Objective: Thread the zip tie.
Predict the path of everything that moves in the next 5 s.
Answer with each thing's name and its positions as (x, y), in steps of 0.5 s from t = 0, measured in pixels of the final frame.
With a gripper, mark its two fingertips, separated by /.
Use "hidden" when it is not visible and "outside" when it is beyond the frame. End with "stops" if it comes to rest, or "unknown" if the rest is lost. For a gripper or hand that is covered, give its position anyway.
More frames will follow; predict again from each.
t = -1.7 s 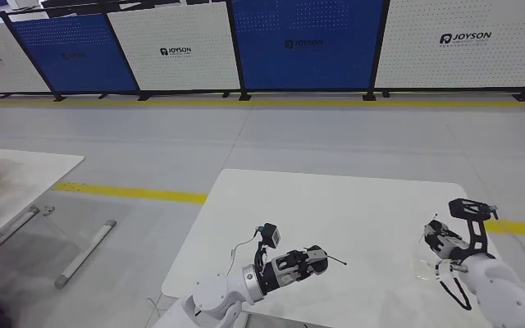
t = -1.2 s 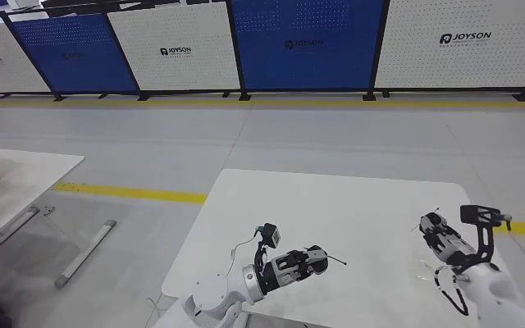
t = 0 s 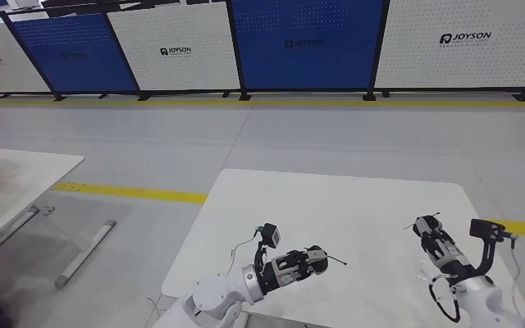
black zip tie: (422, 221) (420, 222) (419, 223) (432, 227) (451, 232) (453, 234) (454, 240) (448, 242) (439, 245) hidden (428, 252)
robot's right gripper: (418, 217)/(418, 217) (429, 216)/(429, 217) (410, 221)/(410, 221) (417, 220)/(417, 220) (450, 227)/(450, 227) (448, 233)/(448, 233) (453, 240)/(454, 240) (451, 248)/(452, 248) (439, 249)/(439, 249) (435, 255)/(435, 255) (422, 253)/(444, 257)

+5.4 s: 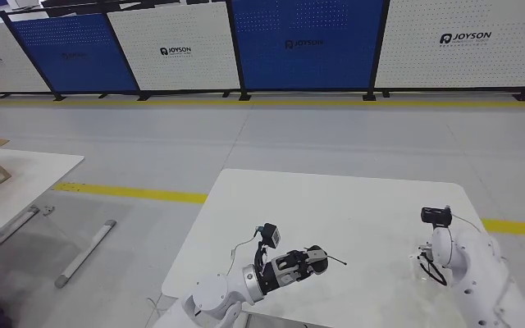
black zip tie: (427, 257) (428, 259) (428, 259) (428, 259) (428, 259) (428, 259) (428, 259) (429, 257) (453, 247) (459, 244) (454, 248)
robot's right gripper: (421, 254)/(446, 259) (423, 254)/(449, 260) (439, 249)/(465, 257) (430, 255)/(452, 261) (421, 255)/(443, 260) (422, 256)/(438, 259) (425, 257)/(434, 259) (430, 257)/(430, 257) (457, 243)/(458, 243) stops

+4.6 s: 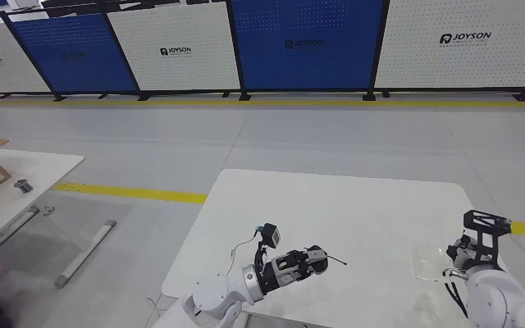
black zip tie: (459, 244) (453, 248) (441, 251) (433, 255) (429, 258) (429, 259) (429, 259) (430, 260) (429, 259) (431, 254) (451, 237)
robot's right gripper: (458, 242)/(459, 242) (455, 245)/(456, 245) (440, 250)/(440, 250) (437, 254)/(438, 254) (425, 251)/(447, 256) (423, 252)/(447, 257) (422, 255)/(438, 258) (427, 257)/(439, 260) (422, 257)/(434, 259) (426, 256)/(427, 256) (455, 228)/(455, 228)

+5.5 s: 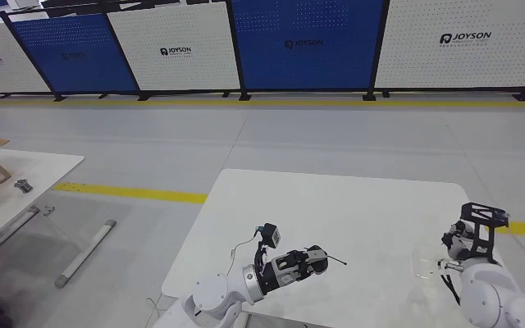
black zip tie: (326, 255) (326, 255) (326, 255) (334, 250) (351, 246) (351, 240) (346, 232) (345, 230) stops
black zip tie: (450, 235) (418, 229) (434, 218) (434, 219) (434, 220) (431, 221) (421, 223) (406, 226) (392, 228) stops
robot's left gripper: (328, 252)/(328, 252) (328, 252)/(328, 252) (328, 252)/(328, 252) (331, 246)/(331, 245) (359, 243)/(359, 243) (360, 243)/(360, 243) (351, 231)/(352, 231) (351, 231)/(352, 231) (347, 226)/(347, 226) stops
robot's right gripper: (453, 226)/(454, 226) (415, 224)/(415, 224) (432, 212)/(432, 212) (432, 213)/(433, 213) (432, 213)/(433, 213) (424, 215)/(424, 215) (423, 216)/(423, 216) (393, 217)/(394, 217) (387, 222)/(387, 222) stops

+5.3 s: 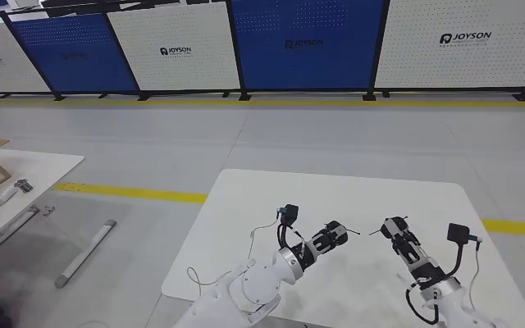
black zip tie: (389, 225) (386, 227) (386, 227) (387, 229) (387, 233) (384, 233) (380, 231) stops

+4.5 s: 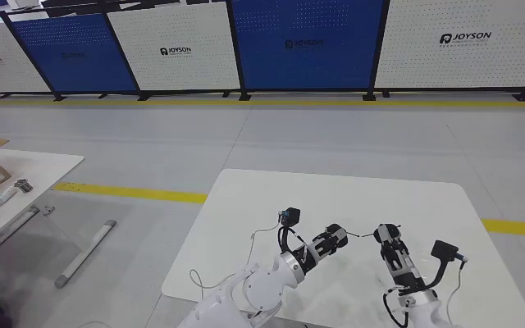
black zip tie: (381, 231) (380, 232) (379, 233) (381, 232) (378, 231) (377, 231) (376, 231) (375, 231) (370, 230) (379, 229) (383, 231)
robot's right gripper: (380, 224)/(380, 224) (381, 224)/(381, 224) (376, 226)/(376, 226) (378, 225)/(379, 225) (382, 224)/(382, 224) (375, 224)/(375, 224) (374, 224)/(374, 224) (374, 224)/(374, 224) (367, 223)/(367, 223) (379, 221)/(379, 221) (380, 223)/(380, 223)

